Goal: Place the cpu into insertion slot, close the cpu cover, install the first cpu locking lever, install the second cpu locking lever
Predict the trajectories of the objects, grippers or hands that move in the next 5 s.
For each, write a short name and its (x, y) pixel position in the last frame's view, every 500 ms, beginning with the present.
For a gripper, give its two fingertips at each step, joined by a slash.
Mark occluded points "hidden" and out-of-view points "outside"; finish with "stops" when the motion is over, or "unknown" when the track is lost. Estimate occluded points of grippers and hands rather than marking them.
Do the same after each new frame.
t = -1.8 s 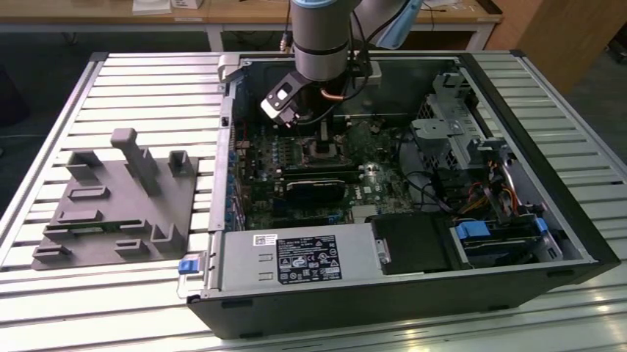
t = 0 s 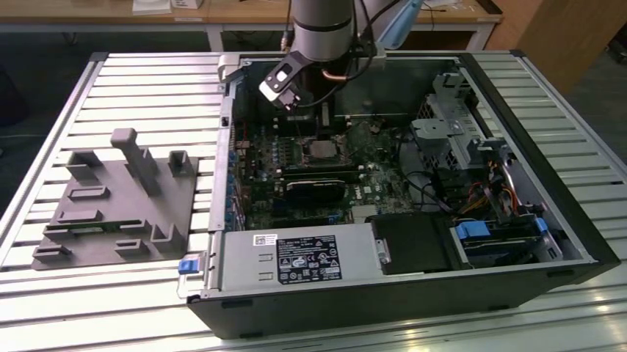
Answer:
gripper: (324, 143)/(324, 143) (325, 139)/(325, 138) (325, 136)/(325, 136) (325, 136)/(325, 136) (325, 136)/(325, 136) (325, 136)/(325, 136) (326, 136)/(326, 136) (328, 136)/(328, 136) (332, 136)/(332, 136) (337, 136)/(337, 135) (342, 135)/(342, 135)

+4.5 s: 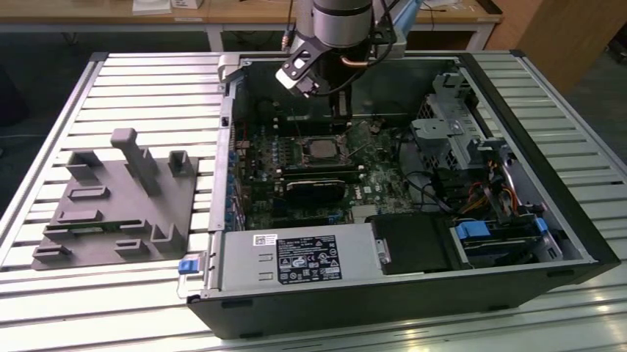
gripper: (337, 136)/(337, 135) (342, 135)/(342, 135) (347, 135)/(347, 135) (351, 135)/(351, 135) (351, 134)/(351, 133) (352, 133)/(352, 133) (358, 133)/(358, 132) (366, 132)/(366, 132) (373, 132)/(373, 132) (379, 132)/(379, 131) (381, 133)/(381, 133)

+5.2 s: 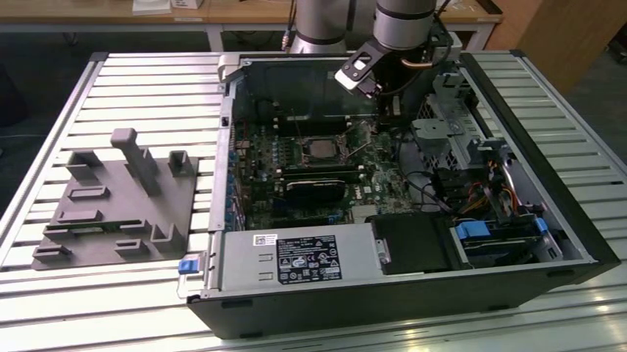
metal CPU cover: (357, 138) (357, 138) (357, 138) (356, 138) (356, 137) (355, 136) (354, 136) (350, 134) (347, 134) (344, 133) (342, 133)
gripper: (381, 134)/(381, 134) (379, 138)/(379, 137) (378, 139)/(378, 139) (375, 139)/(375, 139) (372, 139)/(372, 139) (372, 139)/(372, 139) (368, 139)/(368, 139) (363, 139)/(363, 139) (358, 139)/(358, 139) (353, 139)/(353, 139) (349, 139)/(348, 139)

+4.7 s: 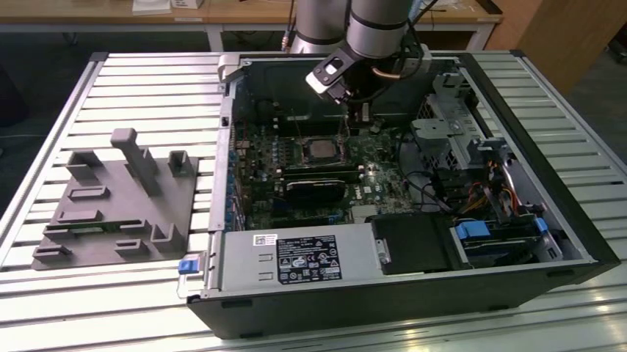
metal CPU cover: (343, 133) (341, 133) (338, 134) (336, 136) (332, 139) (329, 141) (326, 144) stops
gripper: (351, 139)/(351, 139) (348, 139)/(348, 139) (348, 139)/(348, 139) (344, 140)/(344, 139) (336, 141)/(336, 141) (332, 143)/(332, 142) (330, 144)/(330, 144) stops

